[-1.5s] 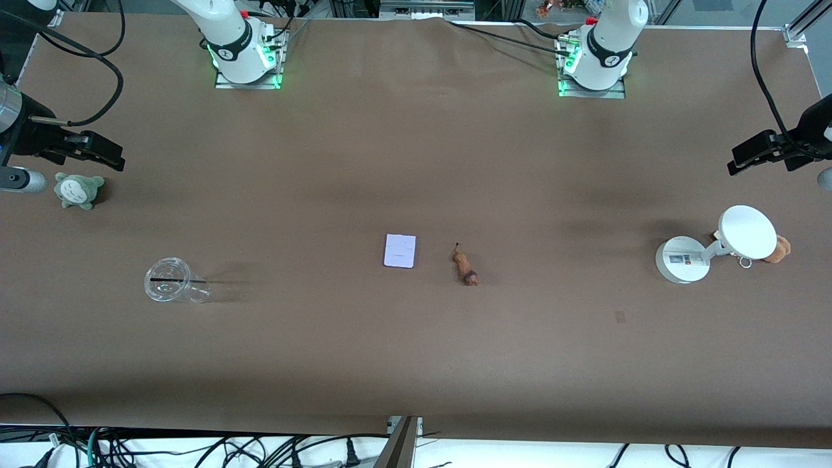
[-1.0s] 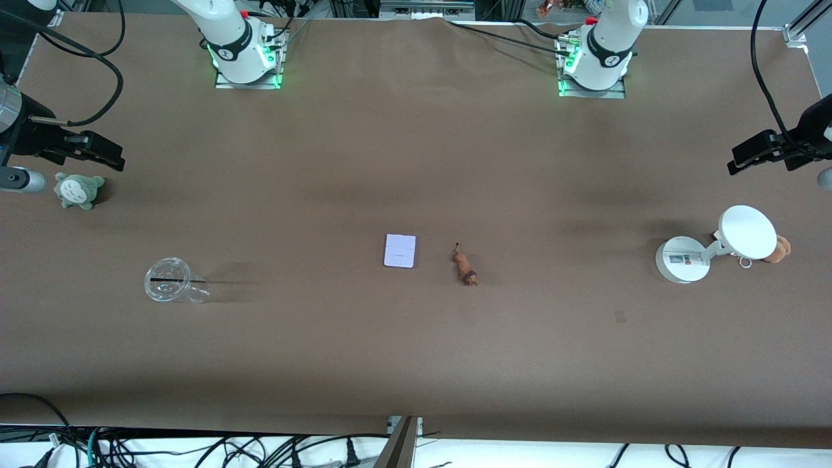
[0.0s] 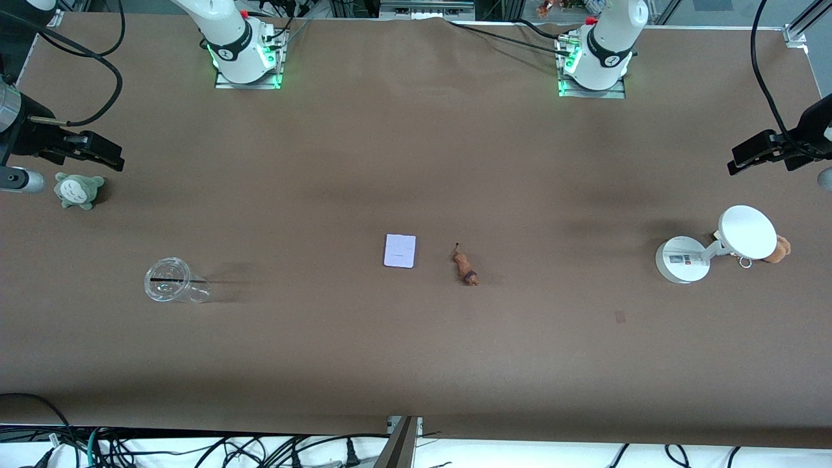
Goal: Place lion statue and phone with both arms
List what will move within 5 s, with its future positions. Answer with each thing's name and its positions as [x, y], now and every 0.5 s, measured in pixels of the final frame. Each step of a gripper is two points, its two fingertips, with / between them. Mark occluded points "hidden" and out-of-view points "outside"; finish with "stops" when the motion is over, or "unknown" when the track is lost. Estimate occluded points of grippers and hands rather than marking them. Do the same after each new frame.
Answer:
robot's left gripper: [731, 170]/[784, 165] [731, 170]/[784, 165] [731, 170]/[784, 166] [740, 176]/[794, 171] [736, 176]/[790, 171] [601, 219]/[645, 212] [493, 246]/[530, 235] [448, 257]/[481, 243] [443, 267]/[474, 252] [457, 268]/[473, 261] [467, 275]/[478, 270]
robot's right gripper: [66, 160]/[119, 166] [66, 160]/[119, 166] [66, 160]/[119, 166] [66, 160]/[119, 166] [66, 160]/[119, 166] [64, 160]/[117, 167] [63, 160]/[116, 167] [60, 160]/[113, 167] [67, 167]/[117, 174] [83, 179]/[130, 186] [93, 186]/[139, 192]

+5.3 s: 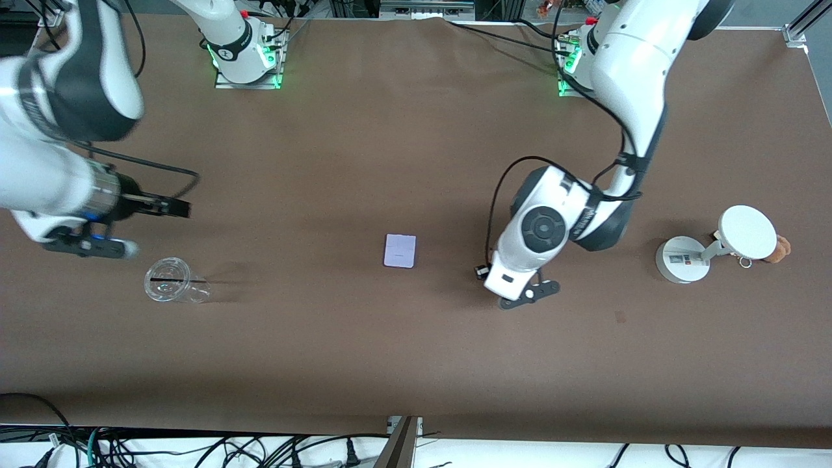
brown lion statue: hidden [573, 276] [607, 273] [635, 270] [629, 266] stops
lavender folded phone: [400, 251] [400, 251] [400, 251] [400, 251] [400, 251] [400, 251] [400, 251] [396, 254] [357, 274] [287, 295] [260, 298]
robot's left gripper: [492, 275]/[504, 271] [569, 269]/[583, 267] [622, 260]/[635, 260] [628, 264]/[641, 266] [624, 263]/[637, 265] [619, 263]/[640, 265] [618, 265]/[654, 268] [628, 254]/[669, 258] [672, 211]/[725, 215] [688, 174]/[744, 178] [683, 160]/[739, 165]
robot's right gripper: [144, 208]/[188, 214] [266, 239]/[305, 247] [347, 244]/[382, 252] [369, 245]/[402, 252] [382, 244]/[414, 252] [383, 245]/[415, 252] [384, 243]/[416, 250] [386, 245]/[414, 249] [342, 269]/[373, 273] [266, 288]/[298, 290] [228, 291]/[259, 293]

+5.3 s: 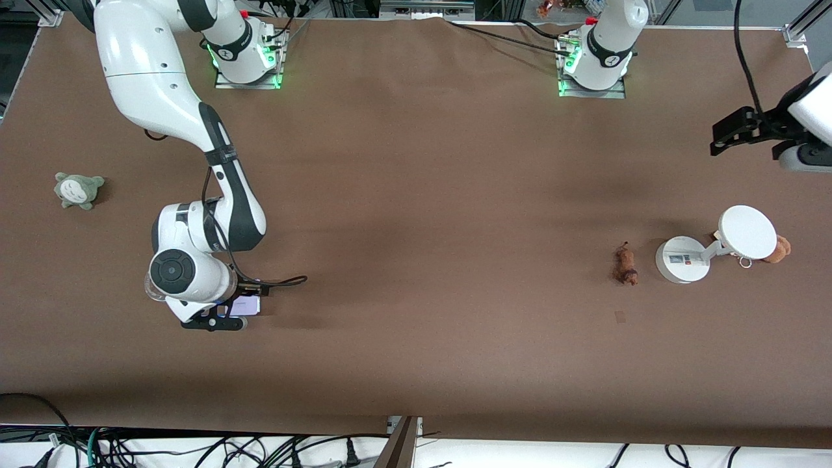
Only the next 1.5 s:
robot's left gripper: [714, 150]/[771, 153] [728, 150]/[785, 152] [750, 152]/[807, 149] [748, 151]/[805, 150]
robot's right gripper: [227, 290]/[259, 292] [227, 289]/[257, 292] [220, 293]/[256, 296] [181, 283]/[222, 286]

